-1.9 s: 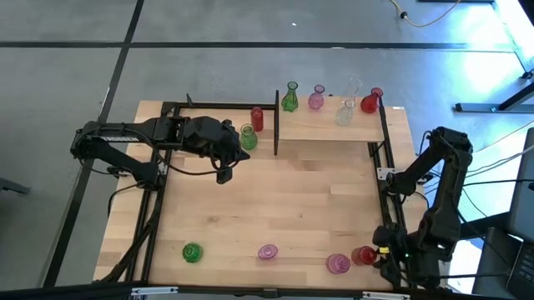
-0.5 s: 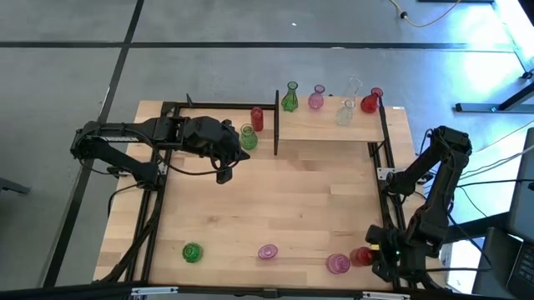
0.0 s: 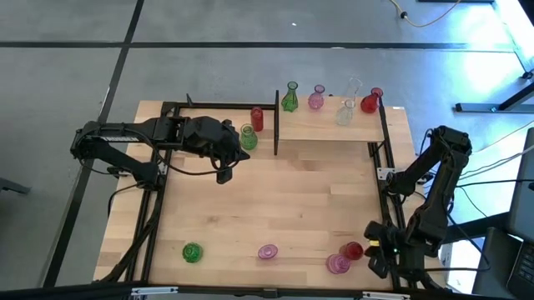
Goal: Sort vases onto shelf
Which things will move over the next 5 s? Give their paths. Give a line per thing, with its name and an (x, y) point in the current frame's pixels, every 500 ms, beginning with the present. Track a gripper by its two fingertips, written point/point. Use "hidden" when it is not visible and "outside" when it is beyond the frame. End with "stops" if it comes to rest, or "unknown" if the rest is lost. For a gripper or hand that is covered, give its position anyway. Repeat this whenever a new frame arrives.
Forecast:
red glass vase: (351, 251) (351, 251) (350, 248) (349, 247) (348, 250) (350, 240) (352, 226) (348, 182) (352, 155) (360, 136) (365, 126)
robot's right gripper: (366, 255)/(366, 254) (361, 262)/(365, 249) (353, 253)/(359, 240) (354, 252)/(358, 242) (351, 248)/(353, 244) (348, 242)/(351, 238) (353, 223)/(356, 219) (351, 176)/(355, 174) (357, 139)/(362, 137) (362, 123)/(368, 122) (372, 114)/(378, 114)

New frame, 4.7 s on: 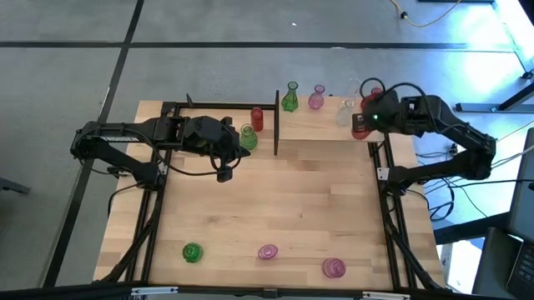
red glass vase: (363, 127) (366, 124) (369, 121) (372, 118) stops
robot's right gripper: (367, 119)/(372, 119) (377, 111)/(382, 111) (377, 115)/(382, 115) (375, 109)/(381, 109) (377, 106)/(382, 107) (375, 105)/(380, 105) (375, 106)/(380, 107) (375, 106)/(381, 107) (374, 105)/(383, 105) (374, 102)/(386, 104) (380, 91)/(391, 92)

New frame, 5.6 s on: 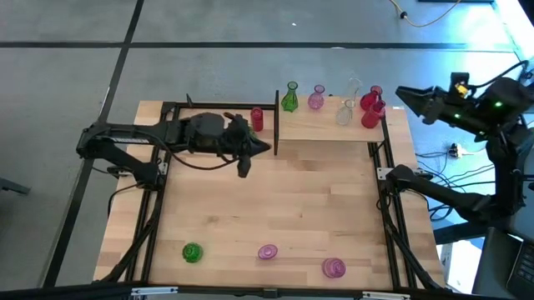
light green round vase: (248, 137) (248, 137) (248, 137) (248, 138) (257, 133) (274, 125) (290, 116) (292, 117) (290, 120) (289, 115) (289, 120)
robot's left gripper: (271, 147)/(271, 147) (260, 124)/(262, 126) (242, 120)/(250, 123) (241, 129)/(247, 132) (246, 133)/(247, 134) (257, 115)/(258, 115) (283, 108)/(284, 108) (285, 110)/(286, 110) (287, 113)/(288, 114) (284, 108)/(285, 109) (285, 113)/(285, 113)
robot's right gripper: (394, 89)/(396, 87) (384, 89)/(384, 85) (381, 86)/(381, 82) (383, 82)/(382, 78) (383, 81)/(383, 78) (380, 88)/(381, 84) (378, 92)/(380, 88) (380, 96)/(382, 92) (365, 118)/(364, 113) (325, 132)/(326, 123) (290, 135)/(296, 125)

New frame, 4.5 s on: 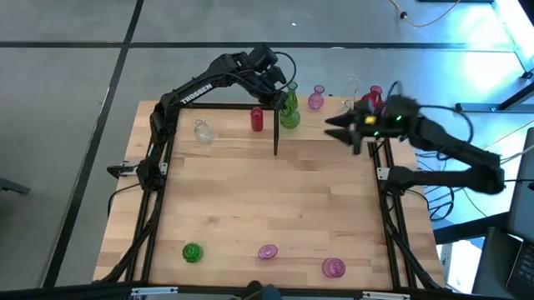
light green round vase: (289, 115) (289, 120) (290, 124) (291, 127) (291, 127) (290, 122) (289, 118) (290, 115) (290, 113) (291, 111) (292, 109)
robot's left gripper: (284, 108)/(285, 109) (285, 113)/(285, 113) (285, 116)/(286, 117) (289, 119)/(289, 120) (289, 116)/(290, 116) (281, 84)/(282, 85) (252, 62)/(253, 64) (241, 64)/(242, 66) stops
robot's right gripper: (325, 132)/(326, 123) (290, 135)/(296, 125) (289, 125)/(297, 115) (283, 127)/(291, 119) (286, 122)/(291, 117) (287, 111)/(293, 108) (286, 111)/(292, 108) (288, 105)/(295, 103) (288, 105)/(294, 103) (288, 103)/(294, 100) (289, 101)/(295, 98)

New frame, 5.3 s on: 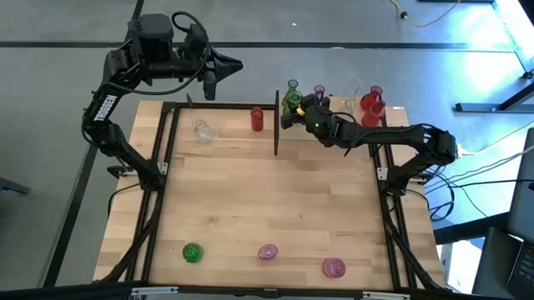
robot's left gripper: (242, 64)/(242, 66) (241, 63)/(242, 66) (241, 63)/(242, 66) (242, 63)/(242, 66) (243, 67)/(244, 69) (243, 68)/(244, 70) (243, 68)/(244, 70) (243, 78)/(243, 80) (222, 162)/(222, 165) (194, 231)/(194, 234) (184, 245)/(186, 251)
robot's right gripper: (289, 101)/(295, 98) (287, 103)/(294, 100) (288, 102)/(295, 99) (284, 105)/(293, 101) (284, 104)/(293, 100) (281, 106)/(294, 100) (283, 109)/(299, 102) (291, 129)/(306, 120) (298, 159)/(306, 145) stops

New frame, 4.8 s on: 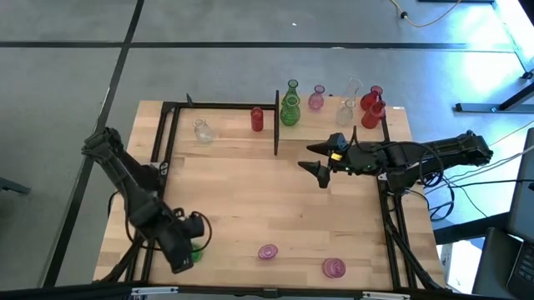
green ribbed vase: (193, 253) (193, 253) (193, 253) (193, 253) (197, 249) (223, 213) (250, 175) (278, 141) (293, 146) (293, 156) (290, 166)
robot's left gripper: (190, 247)/(190, 250) (183, 247)/(187, 258) (186, 243)/(191, 255) (185, 244)/(189, 255) (191, 244)/(192, 250) (206, 222)/(208, 227) (242, 170)/(243, 175) (269, 136)/(270, 142) (286, 140)/(285, 146) (286, 148)/(284, 154) (290, 157)/(289, 161)
robot's right gripper: (299, 162)/(307, 148) (299, 166)/(306, 152) (299, 165)/(305, 152) (299, 165)/(305, 153) (298, 166)/(305, 154) (302, 164)/(310, 152) (320, 156)/(328, 145) (322, 156)/(331, 145) (312, 160)/(319, 144) (299, 168)/(305, 151) (291, 171)/(295, 154)

